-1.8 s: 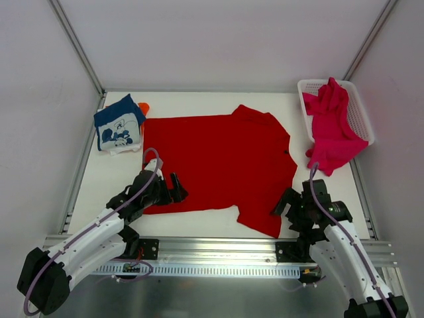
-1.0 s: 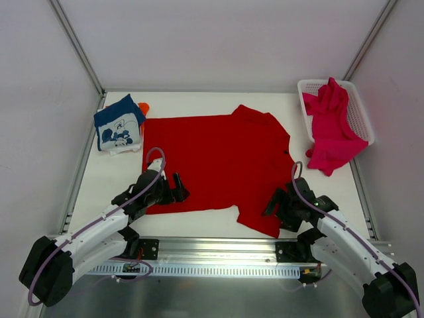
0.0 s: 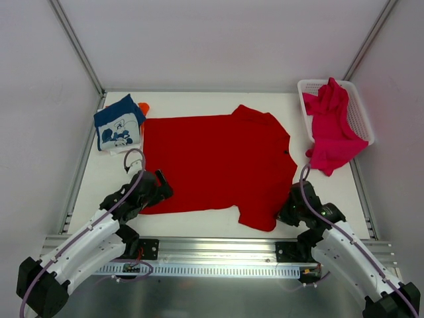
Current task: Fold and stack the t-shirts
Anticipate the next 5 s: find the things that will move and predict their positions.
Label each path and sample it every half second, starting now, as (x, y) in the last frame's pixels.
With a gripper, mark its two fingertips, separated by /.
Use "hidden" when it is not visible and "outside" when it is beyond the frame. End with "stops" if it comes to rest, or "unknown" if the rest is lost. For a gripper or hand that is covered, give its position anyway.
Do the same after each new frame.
red t-shirt: (221, 165) (221, 164) (221, 164) (221, 164) (221, 164) (221, 164) (221, 163) (221, 161) (221, 158) (221, 153) (221, 152)
robot's left gripper: (151, 198)/(171, 189) (140, 215)/(158, 199) (139, 219)/(153, 204) (141, 215)/(151, 205) (144, 208)/(151, 201) (147, 205)/(148, 205) (148, 198)/(148, 198) (148, 184)/(149, 184) (149, 177)/(149, 177) (149, 170)/(149, 169) (150, 169)/(151, 169)
robot's right gripper: (275, 216)/(275, 216) (272, 209)/(272, 209) (268, 207)/(268, 207) (268, 207)/(268, 207) (268, 208)/(268, 208) (270, 208)/(270, 208) (279, 196)/(279, 196) (278, 184)/(278, 184) (275, 173)/(275, 173) (271, 158)/(271, 158) (270, 154)/(270, 154)

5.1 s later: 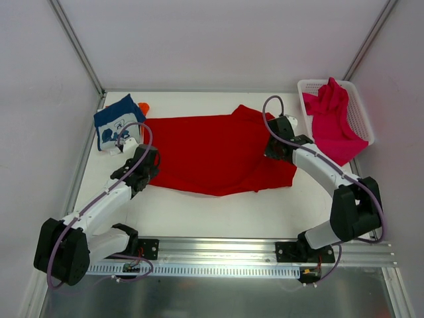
robot's left gripper: (150, 169)/(151, 169) (146, 166)/(146, 166) (145, 166)/(145, 166) (147, 164)/(151, 161) (141, 168)/(160, 156) (143, 167)/(161, 155) (145, 168)/(163, 156) (147, 170)/(165, 158) (146, 172)/(164, 160) stops
robot's right gripper: (270, 153)/(270, 153) (272, 143)/(272, 143) (273, 143)/(273, 143) (276, 143)/(276, 143) (276, 142)/(276, 142) (267, 128)/(286, 136) (262, 141)/(282, 151) (248, 155)/(264, 163) (248, 161)/(259, 168) (251, 164)/(256, 166) (248, 142)/(252, 144)

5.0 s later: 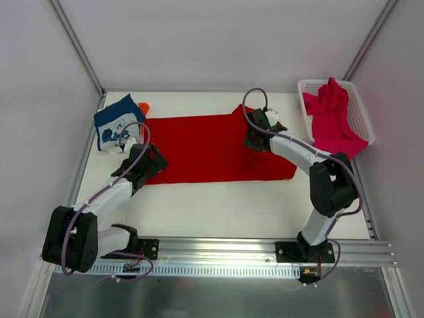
robot's right gripper: (248, 144)/(253, 146) (244, 140)/(252, 143) (256, 154)/(266, 158) (253, 160)/(262, 164) (258, 164)/(258, 164) (258, 164)/(258, 164) (260, 165)/(260, 165) (260, 162)/(260, 163) (259, 163)/(260, 163) (259, 160)/(259, 161) (256, 153)/(258, 154)

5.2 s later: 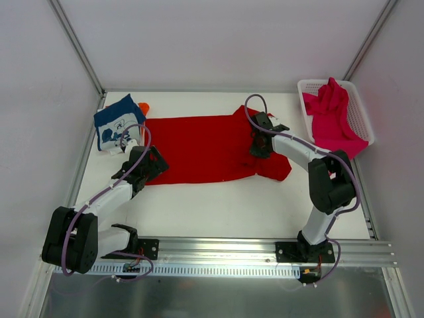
robot's left gripper: (147, 175)/(165, 163) (147, 175)/(165, 163) (147, 175)/(165, 163) (147, 175)/(165, 163) (147, 176)/(166, 164) (154, 155)/(172, 145) (156, 158)/(174, 148) (158, 161)/(176, 152) stops
robot's right gripper: (255, 155)/(259, 156) (256, 156)/(259, 157) (256, 149)/(256, 149) (246, 138)/(260, 142) (245, 128)/(264, 133) (249, 100)/(269, 105) (273, 110)/(290, 119) (259, 114)/(274, 123) (257, 114)/(270, 122) (262, 109)/(266, 111) (263, 113)/(263, 113)

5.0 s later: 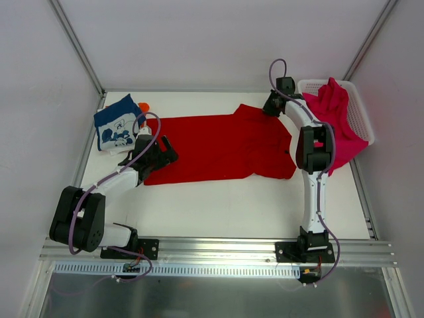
red t-shirt: (219, 146) (219, 146) (219, 146) (219, 147) (218, 147) (217, 148) (217, 148) (217, 149) (217, 150) (216, 152) (215, 154)
robot's left gripper: (158, 163)/(177, 154) (158, 164)/(177, 155) (154, 157)/(173, 148) (149, 121)/(169, 116) (147, 114)/(167, 110) (138, 119)/(157, 115) (145, 122)/(163, 120) (156, 124)/(159, 123) (156, 123)/(157, 123) (151, 122)/(151, 122) (151, 127)/(151, 127)
robot's right gripper: (263, 113)/(263, 113) (262, 116)/(262, 116) (264, 107)/(264, 107) (263, 110)/(263, 110) (261, 126)/(261, 126) (263, 122)/(263, 122) (263, 127)/(263, 127) (263, 127)/(263, 127) (263, 125)/(263, 125) (265, 128)/(265, 128) (272, 128)/(272, 128)

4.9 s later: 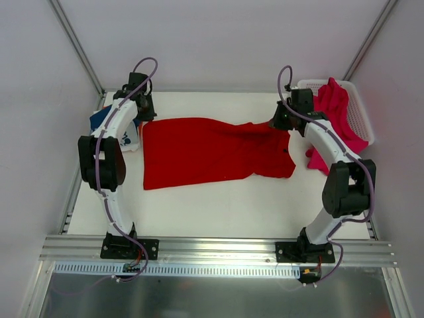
red t-shirt: (215, 152) (216, 160) (217, 162) (218, 163) (218, 163) (218, 163) (218, 163) (218, 163) (218, 163) (219, 164) (221, 165)
robot's left gripper: (150, 119)/(151, 119) (147, 137)/(147, 137) (136, 152)/(154, 148) (128, 161)/(151, 154) (135, 162)/(158, 156) (140, 164)/(163, 158) (140, 165)/(162, 158) (141, 165)/(163, 159) (141, 165)/(164, 159) (144, 167)/(166, 162) (145, 166)/(167, 161)
robot's right gripper: (270, 125)/(270, 125) (274, 140)/(274, 140) (277, 158)/(277, 158) (280, 165)/(289, 166) (282, 157)/(304, 162) (240, 139)/(257, 141) (237, 146)/(254, 149) (243, 144)/(261, 146) (242, 148)/(259, 150) (251, 149)/(252, 149) (256, 153)/(257, 153)

